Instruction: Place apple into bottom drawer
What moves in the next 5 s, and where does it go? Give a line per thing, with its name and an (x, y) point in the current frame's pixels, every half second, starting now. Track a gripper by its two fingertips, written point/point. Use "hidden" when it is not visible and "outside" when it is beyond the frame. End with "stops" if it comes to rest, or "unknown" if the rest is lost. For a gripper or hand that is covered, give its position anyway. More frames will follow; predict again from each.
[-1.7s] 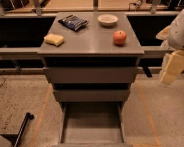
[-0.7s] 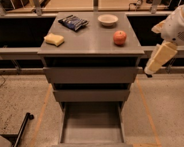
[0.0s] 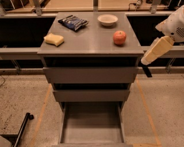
robot gripper: (143, 62)/(156, 27) (135, 60)/(151, 32) (129, 57)/(146, 34) (125, 55)/(141, 34) (123, 53)/(140, 33) (122, 51)/(139, 31) (119, 47)/(136, 28) (116, 44)/(132, 26) (112, 44)/(126, 29) (110, 43)/(120, 31) (111, 41)/(115, 34)

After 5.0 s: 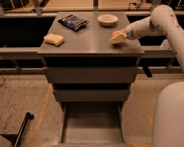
red apple: (118, 38) (121, 41) (124, 44) (129, 52) (129, 55) (122, 63) (116, 75) (112, 89) (110, 101) (109, 104) (107, 109)
robot gripper: (111, 41)/(115, 34) (114, 44)/(119, 37) (117, 48)/(122, 40) (122, 56)/(127, 48) (121, 59)/(126, 50) (115, 67)/(120, 59) (109, 78)/(114, 70) (105, 92)/(110, 84) (103, 105)/(109, 97) (102, 107)/(107, 100) (101, 112)/(106, 105)

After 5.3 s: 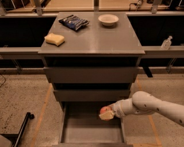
red apple: (106, 113) (106, 118) (105, 120) (105, 120) (104, 120) (103, 120) (103, 120) (101, 122) (97, 124) (96, 125) (95, 126)
robot gripper: (100, 117)/(105, 110) (100, 120)/(105, 114) (99, 122)/(104, 116) (99, 122)/(104, 116) (98, 123)/(103, 116) (98, 122)/(103, 116) (98, 122)/(103, 116) (96, 124)/(101, 118) (92, 127)/(96, 121) (92, 128)/(96, 121) (90, 129)/(96, 121)

